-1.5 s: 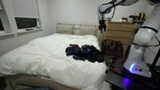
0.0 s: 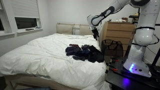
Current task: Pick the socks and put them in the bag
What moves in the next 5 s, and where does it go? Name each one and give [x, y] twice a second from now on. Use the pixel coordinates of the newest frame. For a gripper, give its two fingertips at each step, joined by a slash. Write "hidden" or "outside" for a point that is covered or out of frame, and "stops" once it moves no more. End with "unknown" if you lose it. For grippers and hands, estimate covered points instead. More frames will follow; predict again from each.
gripper: [98, 37]/[97, 40] [93, 40]/[93, 43] [90, 41]/[92, 44] [87, 44]/[90, 46] [87, 46]/[90, 48] [87, 49]/[90, 51] [87, 50]/[90, 52] [86, 50]/[90, 52] [87, 50]/[89, 52] [88, 51]/[89, 51] [90, 48]/[90, 48]

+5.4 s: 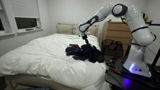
navy socks with white tag: [87, 47] [87, 43] [90, 39] [97, 36] [102, 35] [107, 35] [111, 33] [115, 31] [117, 30] [117, 30] hidden
gripper: [89, 46]/[89, 46] [89, 42]/[88, 42] [92, 38]/[92, 38] [98, 35]/[98, 35] [102, 34]/[102, 34] [106, 33]/[106, 33] [109, 31]/[109, 31] [113, 30]/[113, 30] [116, 30]/[115, 30] [116, 29]/[116, 29] [115, 28]/[113, 27]

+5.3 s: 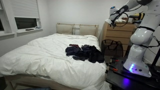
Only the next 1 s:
gripper: [114, 28]/[111, 27] [108, 30]/[104, 29] [106, 32]/[101, 31]

